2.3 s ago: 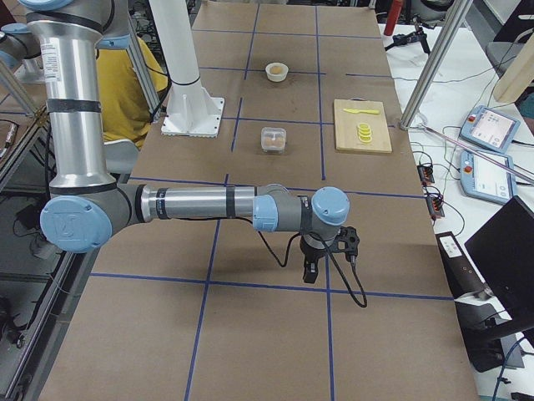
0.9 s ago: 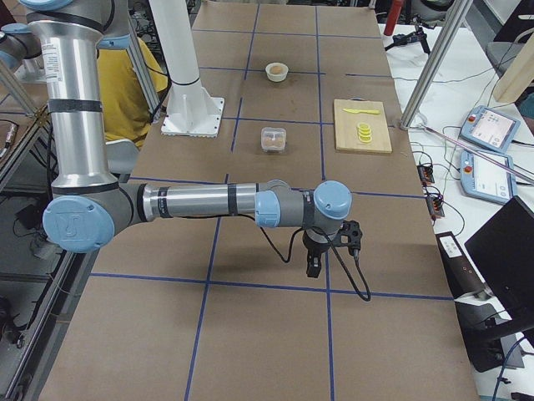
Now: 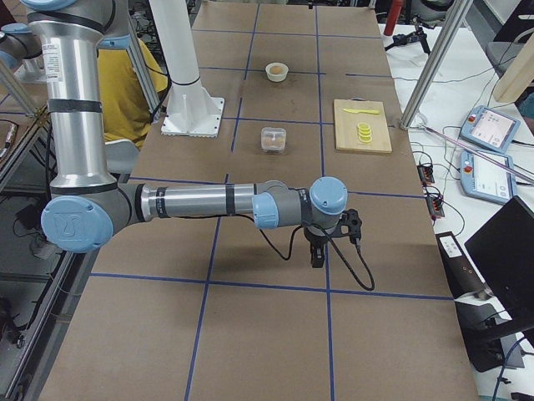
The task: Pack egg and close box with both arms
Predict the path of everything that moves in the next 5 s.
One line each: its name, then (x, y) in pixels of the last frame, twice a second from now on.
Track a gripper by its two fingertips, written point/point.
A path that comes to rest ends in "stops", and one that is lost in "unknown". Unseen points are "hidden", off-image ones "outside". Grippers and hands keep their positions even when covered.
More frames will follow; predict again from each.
robot's left gripper: (314, 6)/(308, 12) (302, 27)/(297, 34) (285, 50)/(283, 59) (281, 57)/(280, 67) (280, 60)/(279, 70) (278, 65)/(277, 74) (277, 67)/(276, 75) (277, 67)/(276, 75) stops

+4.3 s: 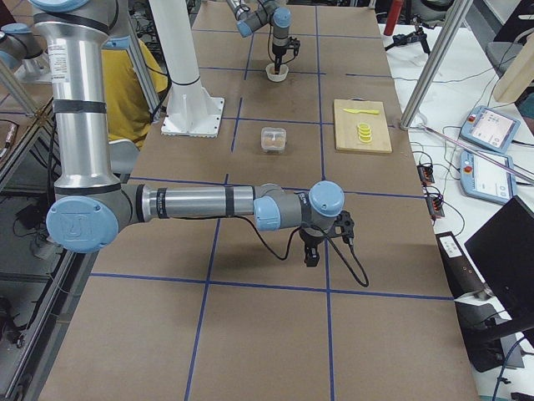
brown egg: (276, 70) (276, 70) (276, 70) (277, 70) (280, 79) (280, 91) (275, 107) (271, 120) stops
robot's left gripper: (276, 68)/(275, 76) (274, 70)/(273, 77) (274, 70)/(273, 76) (277, 67)/(276, 73) (280, 71)/(279, 77) (281, 98)/(279, 103) (274, 118)/(272, 122) (271, 121)/(269, 124) (271, 123)/(269, 126) stops

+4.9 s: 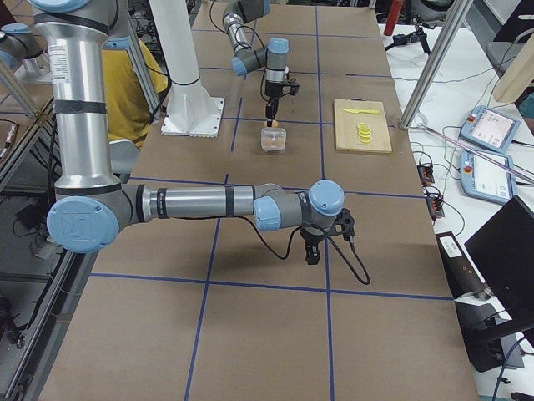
robot's left gripper: (271, 125)/(268, 128) (270, 126)/(267, 129) (270, 127)/(267, 129) (270, 126)/(267, 130) (272, 124)/(267, 128) (286, 107)/(283, 112) (303, 72)/(298, 77) (308, 57)/(302, 62) (308, 54)/(302, 60) (313, 41)/(306, 47) (312, 24)/(305, 30)
robot's right gripper: (305, 233)/(309, 259) (305, 233)/(308, 259) (305, 233)/(308, 259) (305, 233)/(308, 259) (305, 232)/(308, 259) (303, 216)/(306, 241) (296, 180)/(296, 202) (285, 166)/(284, 171) (273, 126)/(273, 126) (270, 93)/(270, 93) (272, 94)/(271, 97)

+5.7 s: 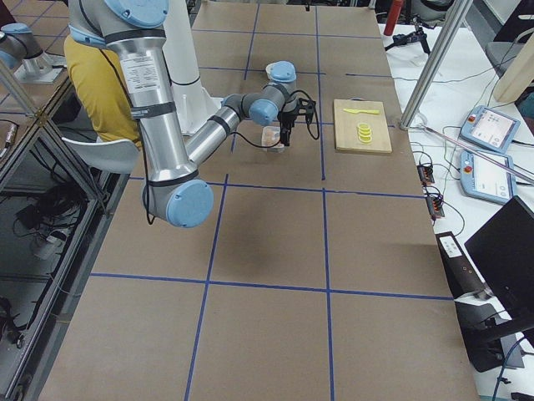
robot's left gripper: (314, 5)/(306, 13) outside/(310, 0) outside outside outside outside outside outside stops
robot's right gripper: (291, 131)/(287, 148) (301, 179)/(300, 201) (296, 219)/(299, 246) (296, 223)/(297, 252) (302, 221)/(305, 249) (309, 215)/(315, 241) (306, 221)/(310, 247) (297, 236)/(299, 263) (294, 244)/(294, 271) (293, 246)/(293, 273) (291, 248)/(292, 276)

